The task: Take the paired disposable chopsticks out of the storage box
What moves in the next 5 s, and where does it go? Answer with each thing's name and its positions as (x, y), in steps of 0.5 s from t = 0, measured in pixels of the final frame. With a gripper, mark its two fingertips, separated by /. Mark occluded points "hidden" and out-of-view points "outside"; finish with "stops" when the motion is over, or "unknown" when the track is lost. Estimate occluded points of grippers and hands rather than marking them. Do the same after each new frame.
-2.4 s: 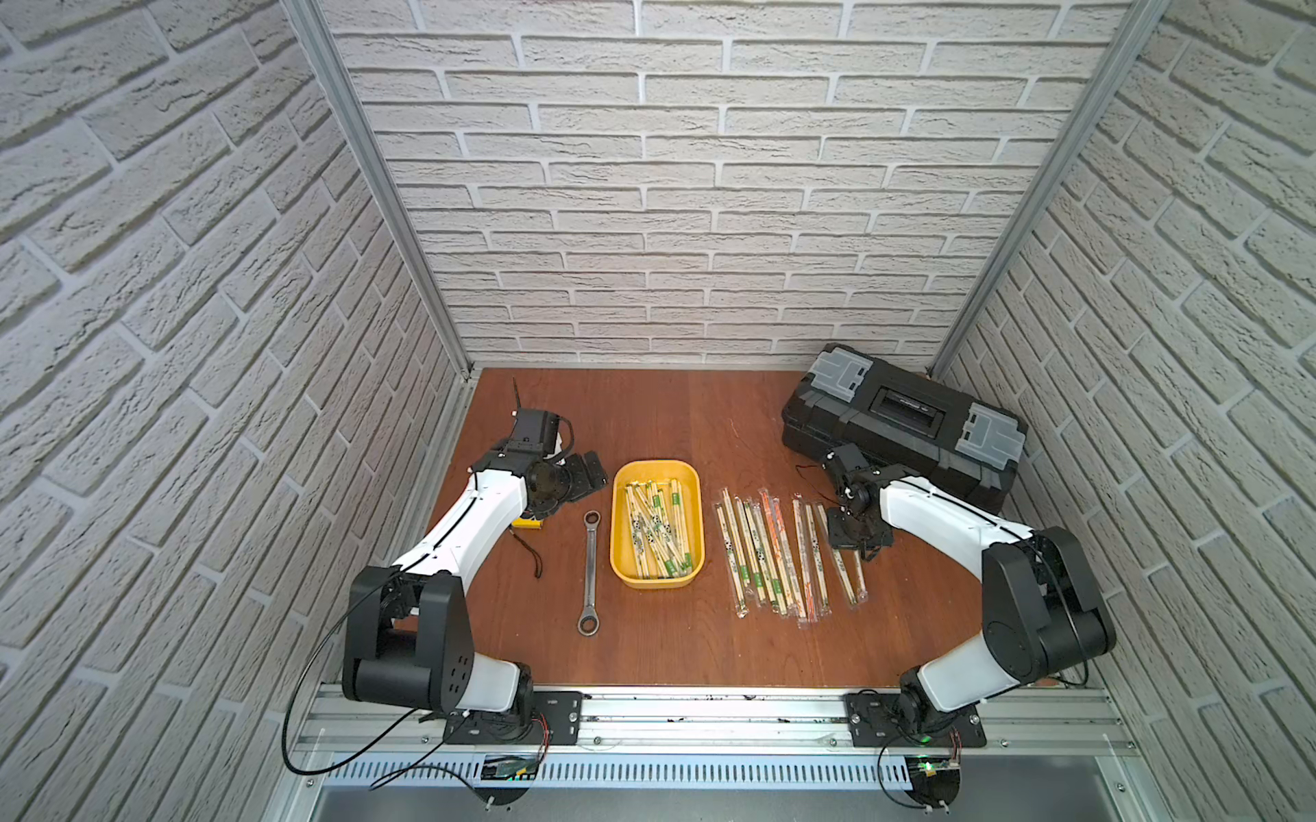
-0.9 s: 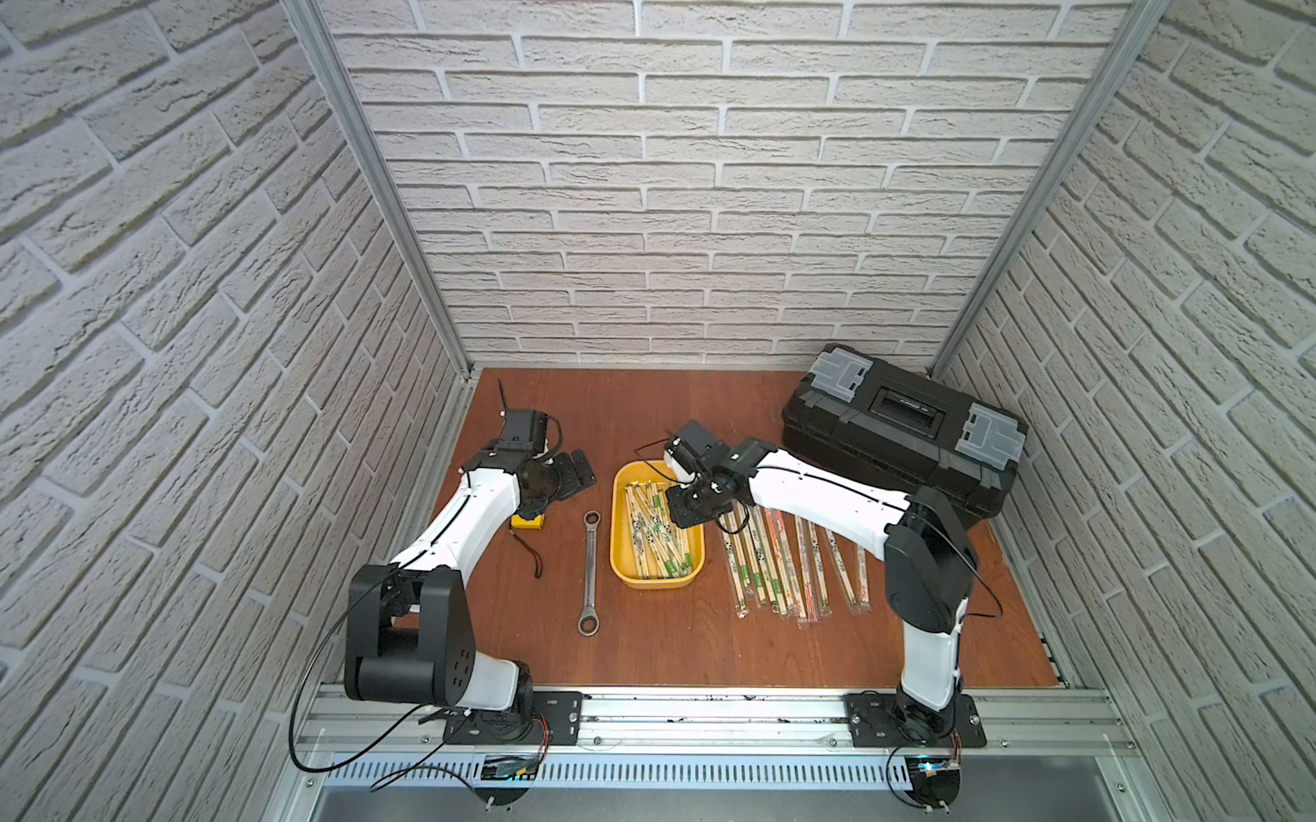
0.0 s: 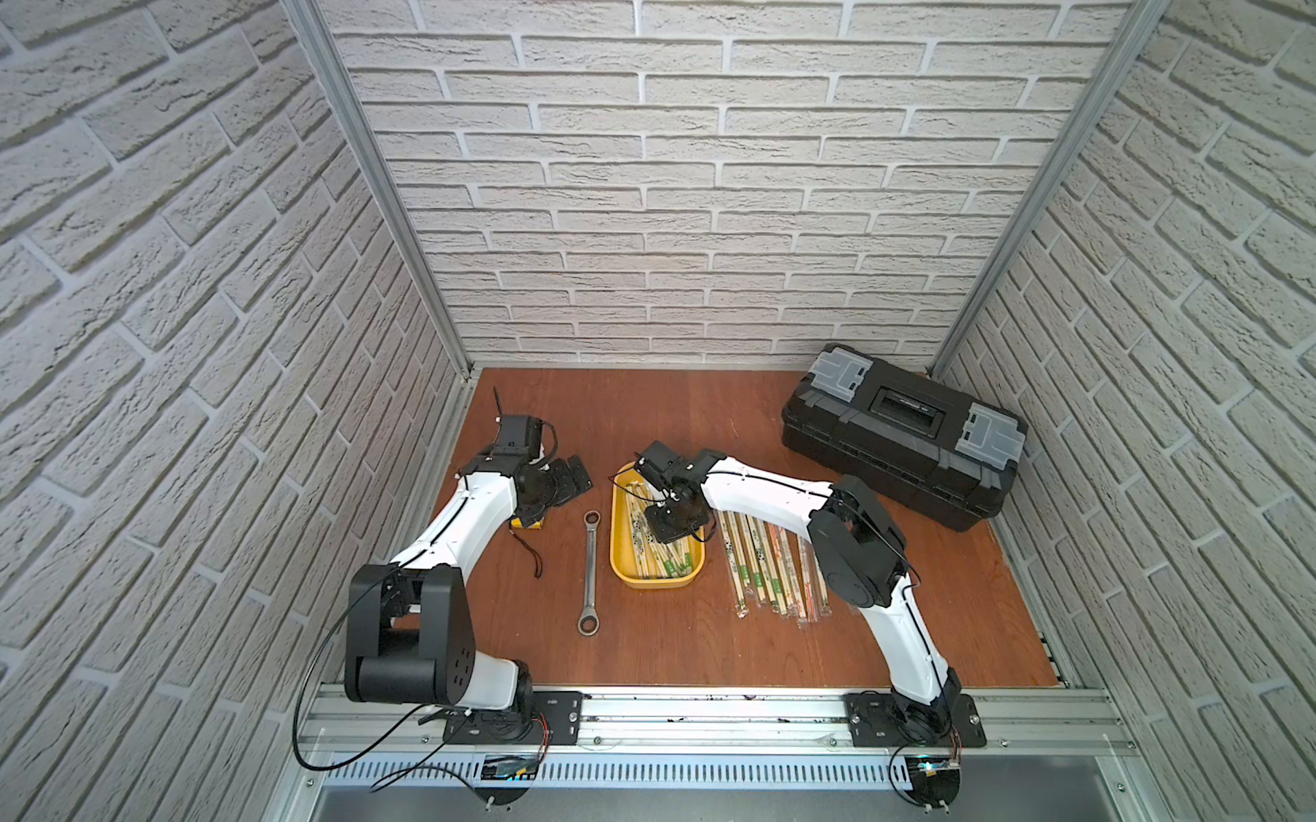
wrapped chopstick pair: (662, 528) (662, 524) (677, 482) (697, 508) (714, 540) stops
wrapped chopstick pair: (652, 530) (652, 530) (652, 530) (652, 530) (652, 530) (652, 530) (652, 530) (652, 530) (653, 529) (662, 507) (667, 498)
robot's right gripper: (660, 538)/(669, 534) (665, 534)/(666, 533) (678, 501)/(679, 501) (724, 532)/(725, 532) (712, 550)/(720, 549) (704, 531)/(717, 530) (652, 519)/(662, 516) (647, 541)/(655, 538) (650, 543)/(652, 543) (664, 517)/(667, 516) (669, 510)/(672, 509)

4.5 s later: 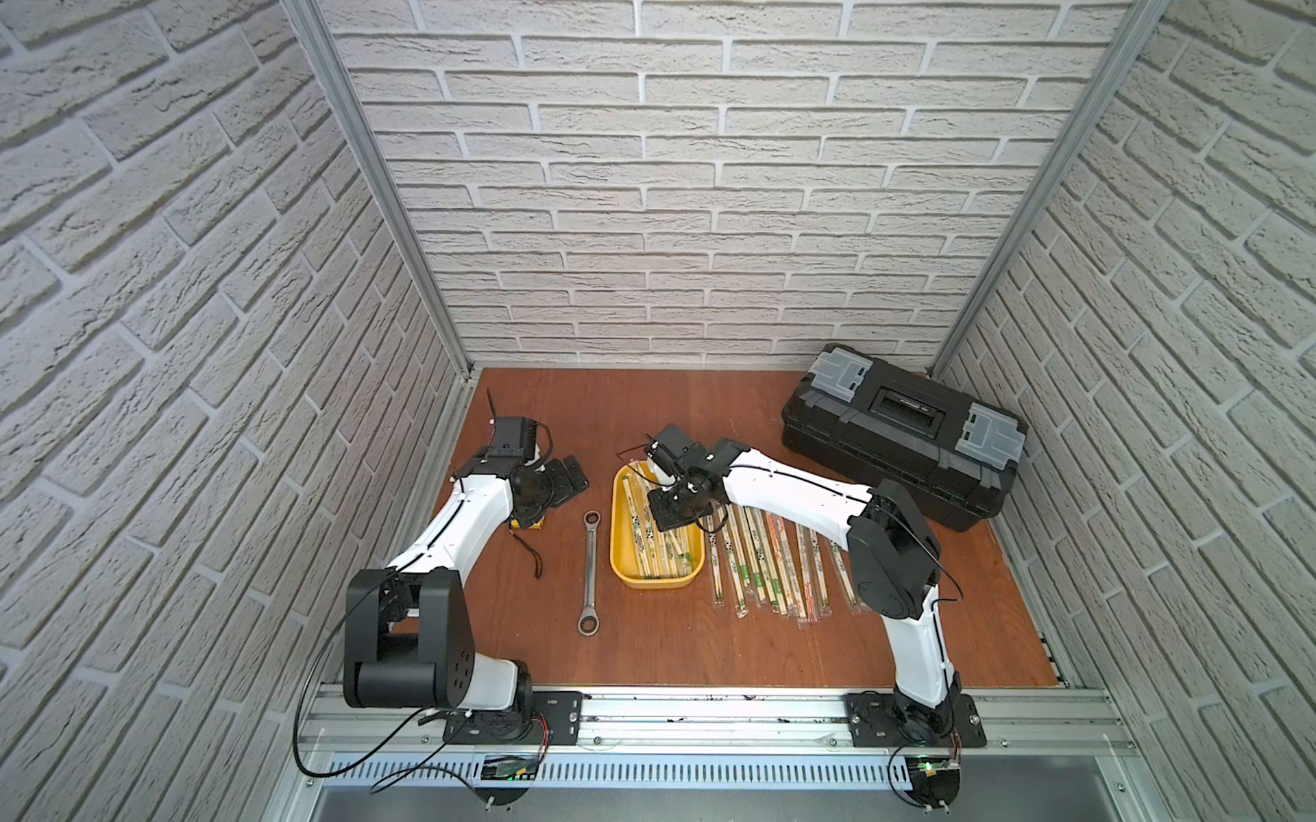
wrapped chopstick pair: (662, 508) (667, 499) (672, 492) (676, 490) (680, 487) (778, 499) (815, 531) (828, 550) stops
robot's right gripper: (662, 521)/(663, 520) (672, 511)/(675, 510) (664, 514)/(671, 513) (659, 512)/(668, 511) (668, 509)/(670, 509) (768, 512)/(769, 512) (827, 542)/(829, 542) (823, 550)/(833, 550) (795, 515)/(806, 516) (680, 513)/(691, 511) (661, 527)/(671, 523)

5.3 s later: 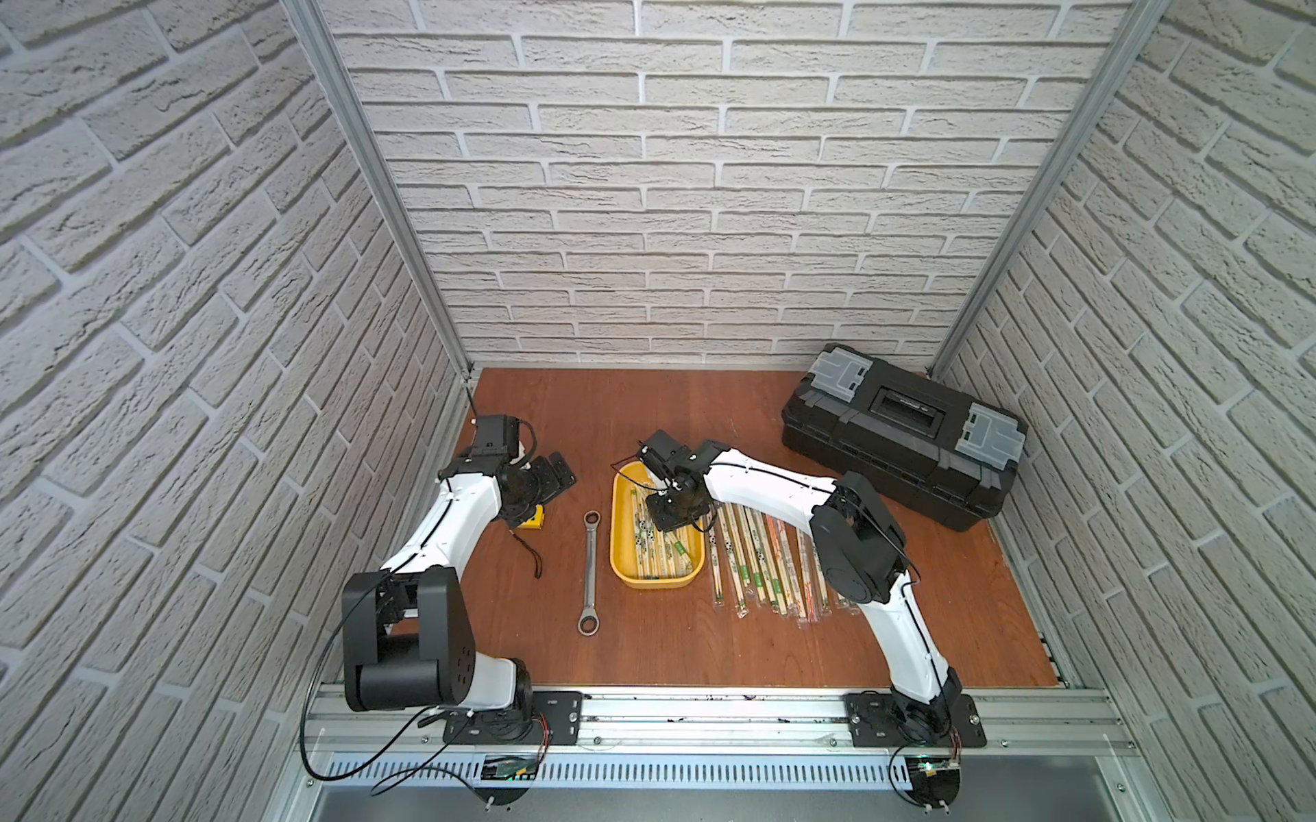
wrapped chopstick pair: (664, 526) (664, 526) (689, 485) (726, 510) (701, 531) (687, 545) stops
robot's right gripper: (660, 526)/(670, 522) (664, 525)/(665, 524) (686, 486)/(688, 485) (719, 515)/(721, 515) (689, 535)/(691, 536) (687, 533)/(700, 534) (656, 493)/(669, 492) (650, 529)/(660, 528) stops

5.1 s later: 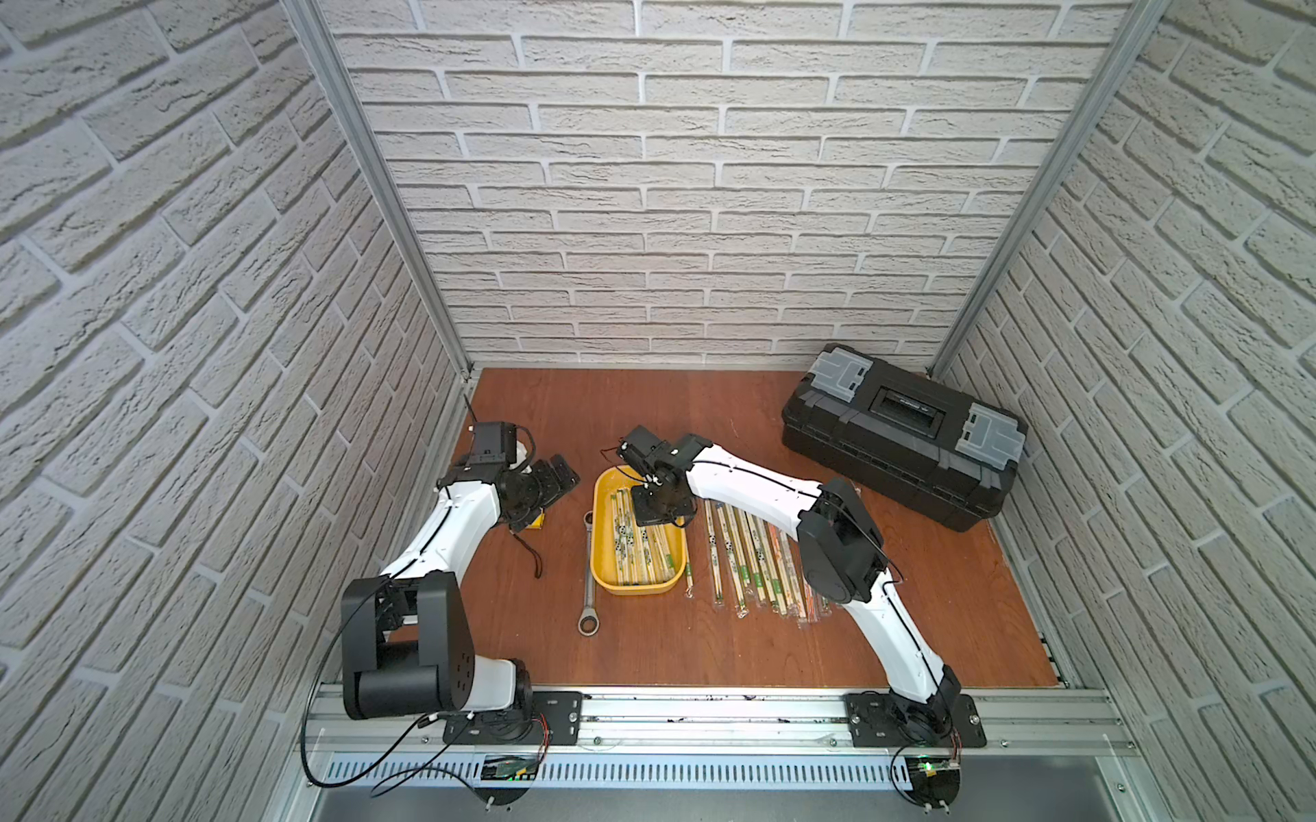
wrapped chopstick pair: (652, 530) (666, 514) (682, 518) (693, 535) stops
wrapped chopstick pair with green print: (660, 532) (660, 532) (660, 532) (660, 532) (660, 532) (660, 532) (660, 532) (660, 532) (658, 529) (677, 521) (700, 513)
robot's right gripper: (651, 520)/(652, 519) (654, 501)/(654, 501) (697, 496)/(697, 496) (695, 524)/(698, 524) (690, 505)/(701, 505) (646, 501)/(659, 500) (650, 510)/(662, 508) (653, 516)/(662, 514) (654, 512)/(654, 512) (655, 491)/(655, 491) (699, 485)/(699, 485)

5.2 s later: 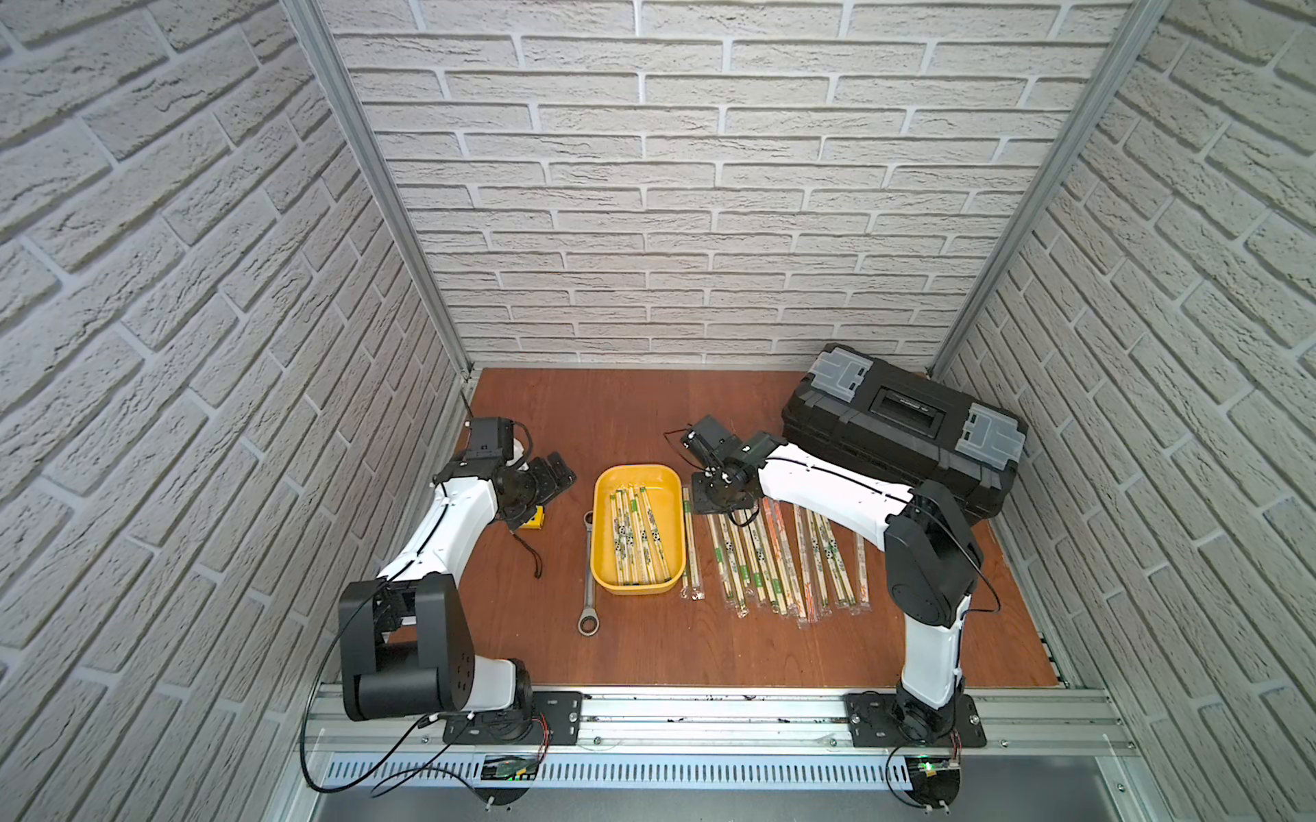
robot's left gripper: (538, 508)/(576, 478) (540, 505)/(579, 476) (539, 505)/(578, 476) (537, 505)/(576, 475) (538, 505)/(576, 476) (539, 506)/(578, 476) (553, 505)/(592, 477) (627, 510)/(668, 495) (667, 518)/(710, 513) stops
robot's right gripper: (707, 503)/(707, 503) (694, 522)/(706, 521) (679, 489)/(693, 489) (685, 504)/(700, 503) (684, 517)/(705, 518) (665, 508)/(684, 513) (685, 498)/(703, 505) (695, 488)/(712, 497) (698, 482)/(715, 492) (695, 479)/(711, 492) (697, 468)/(712, 482)

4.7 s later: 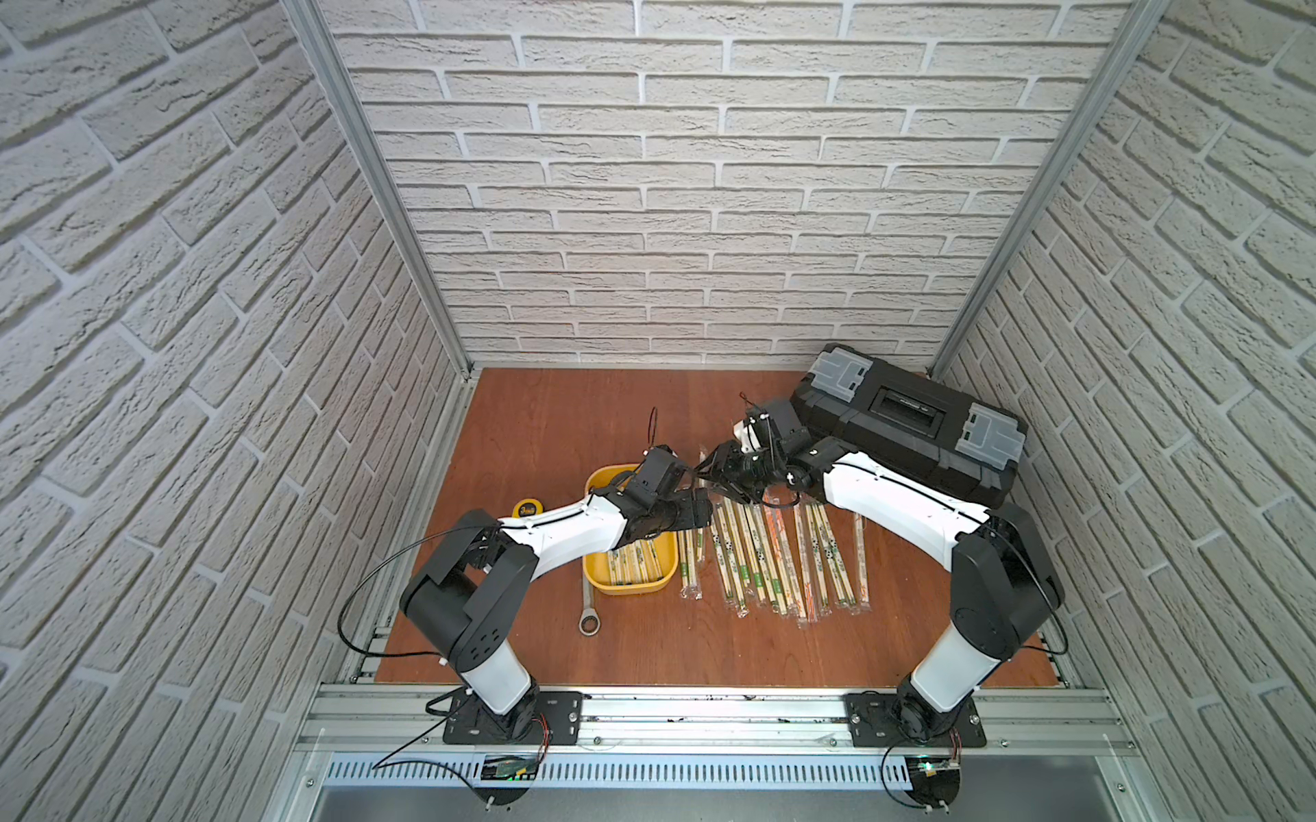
wrapped chopstick pair: (646, 532) (646, 532) (646, 532) (646, 532) (647, 532) (649, 532) (648, 529) (652, 516) (679, 483) (701, 517) (713, 531)
robot's left gripper: (669, 516)/(712, 510) (668, 512)/(712, 506) (602, 473)/(646, 455) (544, 499)/(584, 470) stops
robot's right gripper: (695, 473)/(710, 486) (701, 471)/(717, 484) (695, 466)/(711, 473) (636, 498)/(651, 495) (644, 516)/(656, 512) (640, 522)/(653, 517) (645, 524)/(647, 523) (647, 509)/(648, 509) (684, 476)/(685, 476) (698, 509)/(698, 509) (688, 522)/(703, 521)

